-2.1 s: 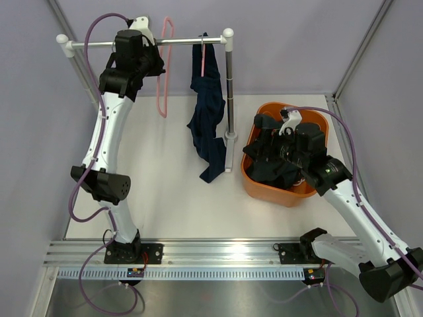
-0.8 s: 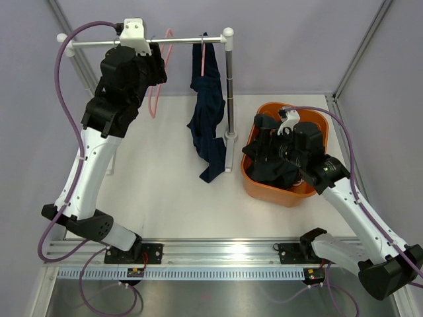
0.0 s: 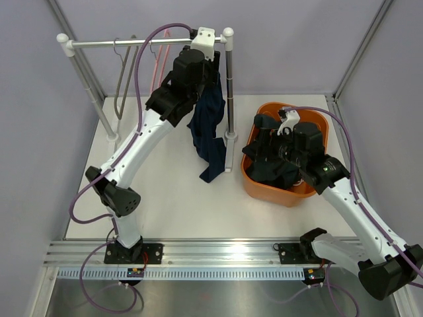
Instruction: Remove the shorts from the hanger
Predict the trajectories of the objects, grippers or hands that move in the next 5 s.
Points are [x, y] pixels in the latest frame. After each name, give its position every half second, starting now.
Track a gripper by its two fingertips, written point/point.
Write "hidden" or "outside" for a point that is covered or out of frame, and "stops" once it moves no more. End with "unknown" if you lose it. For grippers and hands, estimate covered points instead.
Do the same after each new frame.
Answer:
navy shorts: [208, 112] [208, 112] [208, 110] [205, 107] [202, 103] [198, 122] [193, 149] [183, 183] [182, 190] stops
pink hanger: [204, 70] [204, 70] [205, 70] [202, 68] [198, 67] [197, 96] [191, 131] [180, 161] [180, 169] stops
robot's left gripper: [198, 65]/[213, 67] [195, 58]/[210, 60] [195, 61]/[206, 63] [202, 62]/[202, 62] [195, 57]/[195, 57] [196, 75]/[197, 75] [190, 115]/[191, 115] [182, 154]/[182, 154] [185, 164]/[186, 164] stops
robot's right gripper: [244, 149]/[263, 147] [244, 151]/[263, 148] [244, 151]/[263, 149] [243, 151]/[263, 149] [243, 152]/[262, 149] [243, 152]/[263, 149] [242, 153]/[261, 150] [214, 155]/[235, 149] [192, 149]/[215, 144] [200, 140]/[213, 138] [209, 138]/[210, 137]

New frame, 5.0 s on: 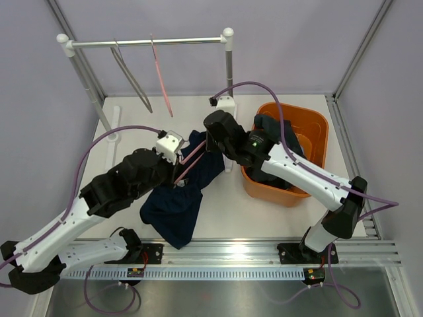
navy shorts: [182, 190] [182, 189] [181, 194] [183, 197] [185, 202] [187, 207] [211, 199] [277, 129] [307, 135] [287, 135] [278, 144]
pink hanger: [179, 168] [178, 163] [177, 153] [180, 133] [180, 109] [182, 98] [173, 94] [160, 112] [167, 126] stops
robot's left gripper: [183, 166]/[183, 166] [176, 164]/[176, 165] [172, 156]/[173, 156] [174, 139]/[175, 139] [177, 116]/[177, 116] [182, 94]/[182, 94] [169, 90]/[170, 90] [157, 110]/[158, 110] [165, 121]/[166, 121] [167, 124]/[167, 124] [168, 125]/[169, 125]
robot's right gripper: [209, 137]/[210, 137] [221, 129]/[222, 129] [205, 154]/[206, 154] [177, 194]/[177, 193] [170, 210]/[171, 209] [179, 212]/[179, 211] [224, 147]/[225, 147] [330, 34]/[332, 34] [386, 12]/[387, 12] [314, 34]/[315, 34] [320, 94]/[321, 94]

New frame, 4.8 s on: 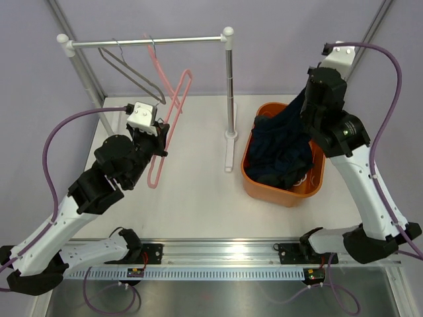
navy shorts: [280, 141] [275, 151] stops
pink hanger: [169, 129] [169, 127] [172, 134] [181, 123] [192, 91] [187, 82] [185, 75] [188, 72] stops
grey hanger: [132, 75] [132, 75] [132, 75] [132, 75] [131, 75] [130, 75] [129, 75] [129, 76] [128, 76] [124, 76] hidden
robot's left gripper: [168, 124]/[168, 124] [167, 122]/[167, 122] [169, 128]/[170, 128] [180, 119]/[181, 119] [192, 82]/[192, 82] [183, 71]/[183, 71] [185, 62]/[186, 62] [192, 61]/[192, 62] [191, 60]/[191, 60] [189, 62]/[194, 62] [181, 62]/[191, 62]
robot's right gripper: [321, 80]/[323, 80] [289, 124]/[306, 128] [283, 127]/[309, 133] [278, 133]/[304, 137] [273, 137]/[298, 139] [266, 144]/[290, 144] [266, 145]/[289, 144] [265, 146]/[288, 145] stops

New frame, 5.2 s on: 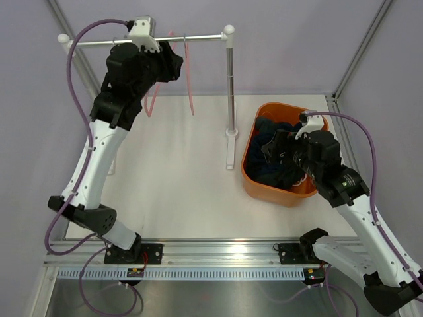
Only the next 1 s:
robot's left gripper: [168, 58]/[181, 58] [163, 113]/[178, 118] [167, 155]/[180, 163]
robot's right gripper: [263, 147]/[287, 146] [268, 147]/[292, 147] [267, 155]/[288, 155]

